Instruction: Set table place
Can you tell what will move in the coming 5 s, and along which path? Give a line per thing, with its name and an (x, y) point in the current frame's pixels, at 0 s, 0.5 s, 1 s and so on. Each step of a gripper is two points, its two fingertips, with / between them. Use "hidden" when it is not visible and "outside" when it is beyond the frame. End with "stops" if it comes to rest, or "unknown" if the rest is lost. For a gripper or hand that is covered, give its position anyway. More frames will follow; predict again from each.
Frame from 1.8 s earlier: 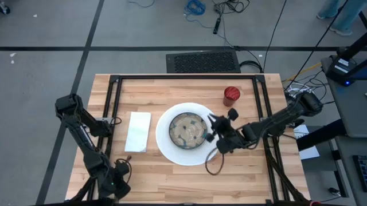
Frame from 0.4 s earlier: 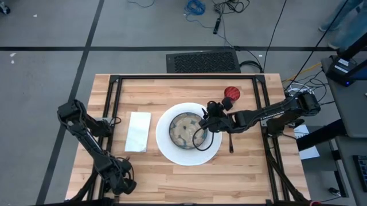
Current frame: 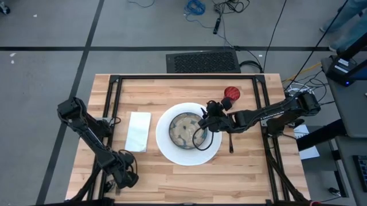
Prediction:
metal fork: (124, 174) hidden hidden hidden (131, 171) (137, 162) (140, 149) (143, 139) (151, 147) (161, 157) (158, 161)
robot's left gripper: (121, 175)/(127, 179) (122, 174)/(128, 178) (122, 177)/(128, 181) (125, 179)/(126, 180) (128, 177)/(128, 177) (145, 165)/(145, 165) (148, 145)/(148, 145) (148, 139)/(148, 139) (155, 147)/(155, 147) (164, 157)/(164, 157) (162, 162)/(162, 162)
robot's right gripper: (202, 108)/(206, 104) (202, 108)/(207, 104) (201, 109)/(206, 104) (201, 109)/(206, 105) (193, 117)/(197, 111) (174, 141)/(175, 134) (159, 151)/(160, 144) (156, 152)/(157, 145) (157, 158)/(157, 151) (159, 166)/(158, 161) (159, 164)/(159, 164)

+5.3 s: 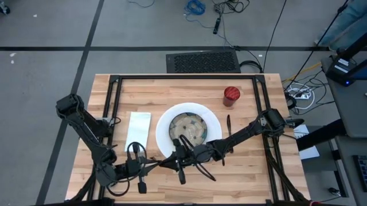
metal fork: (157, 162) (159, 156) (161, 149) (167, 152) (170, 154) (170, 154) (169, 152) (149, 143) (138, 132) (136, 129) (136, 129)
robot's left gripper: (162, 162)/(162, 162) (161, 159)/(162, 164) (158, 156)/(160, 161) (173, 151)/(175, 155) (178, 147)/(180, 151) (179, 149)/(180, 152) (179, 151)/(179, 151) (157, 139)/(157, 139) (142, 126)/(142, 126) (142, 121)/(142, 121) (141, 120)/(141, 120)
robot's right gripper: (159, 166)/(159, 166) (161, 164)/(161, 164) (175, 149)/(175, 149) (182, 147)/(182, 147) (180, 150)/(180, 150) (180, 150)/(180, 150) (180, 151)/(180, 150) (182, 156)/(183, 149) (179, 164)/(181, 157) stops

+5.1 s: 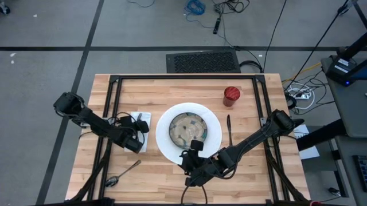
robot's left gripper: (141, 121)/(141, 121) (143, 122)/(143, 122) (140, 121)/(143, 120) (141, 120)/(145, 121) (144, 125)/(147, 126) (142, 126)/(145, 128) (140, 125)/(143, 127) (145, 142)/(147, 145) (129, 176)/(130, 180) (119, 176)/(122, 183) (121, 174)/(124, 181)
robot's right gripper: (178, 164)/(180, 156) (178, 164)/(180, 156) (178, 164)/(180, 156) (178, 164)/(180, 156) (178, 164)/(179, 157) (178, 164)/(179, 157) (178, 164)/(179, 157) (178, 165)/(180, 158) (176, 172)/(177, 165) (174, 174)/(175, 167) (174, 174)/(175, 167)

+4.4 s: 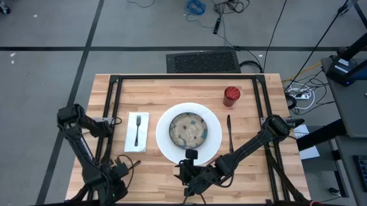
metal spoon: (122, 175) (123, 175) (124, 176) (135, 173) (154, 171) (162, 164) (162, 168) (162, 171) (162, 178) (161, 184) (161, 186)
robot's left gripper: (120, 176)/(123, 183) (120, 174)/(123, 180) (124, 179)/(125, 180) (133, 175)/(133, 175) (153, 171)/(153, 171) (164, 163)/(164, 163) (165, 166)/(165, 166) (166, 169)/(166, 169) (164, 179)/(164, 179) (162, 184)/(162, 184) (161, 187)/(161, 187)
robot's right gripper: (174, 174)/(175, 167) (174, 174)/(175, 167) (173, 174)/(174, 167) (173, 174)/(174, 167) (174, 176)/(175, 169) (184, 176)/(185, 169) (186, 174)/(187, 167) (182, 174)/(183, 167) (181, 179)/(178, 174) (180, 180)/(177, 178) (177, 185)/(175, 183)

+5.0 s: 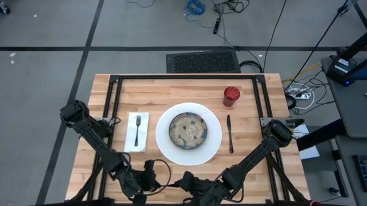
metal spoon: (161, 186) (161, 186) (161, 186) (161, 185) (167, 172) (209, 144) (223, 143) (240, 136) (244, 131) (239, 131) (239, 131)
robot's left gripper: (161, 187)/(161, 187) (160, 187)/(160, 187) (160, 188)/(160, 188) (162, 185)/(161, 188) (155, 176)/(153, 183) (149, 170)/(147, 177) (152, 173)/(150, 179) (152, 173)/(151, 179) (153, 170)/(153, 176) stops
robot's right gripper: (177, 185)/(175, 183) (177, 186)/(175, 185) (177, 186)/(177, 186) (178, 185)/(178, 185) (182, 177)/(182, 177) (213, 150)/(213, 150) (228, 150)/(228, 150) (243, 136)/(243, 136) (245, 135)/(245, 135) (242, 140)/(242, 140) (242, 149)/(242, 145)

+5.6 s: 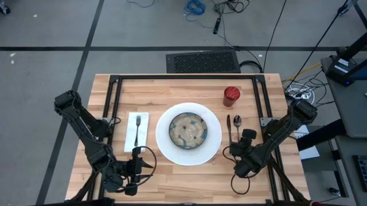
robot's left gripper: (154, 169)/(153, 175) (155, 166)/(154, 172) (164, 148)/(166, 154) (165, 114)/(167, 120) (140, 98)/(142, 102) (137, 99)/(139, 104) (137, 105)/(139, 109) (139, 111)/(140, 115) (144, 122)/(144, 127) stops
robot's right gripper: (240, 146)/(241, 142) (232, 131)/(234, 127) (208, 122)/(209, 119) (203, 101)/(204, 99) (221, 103)/(222, 102) (226, 112)/(226, 111) (229, 114)/(229, 114) (233, 114)/(233, 114) (231, 116)/(231, 116) stops

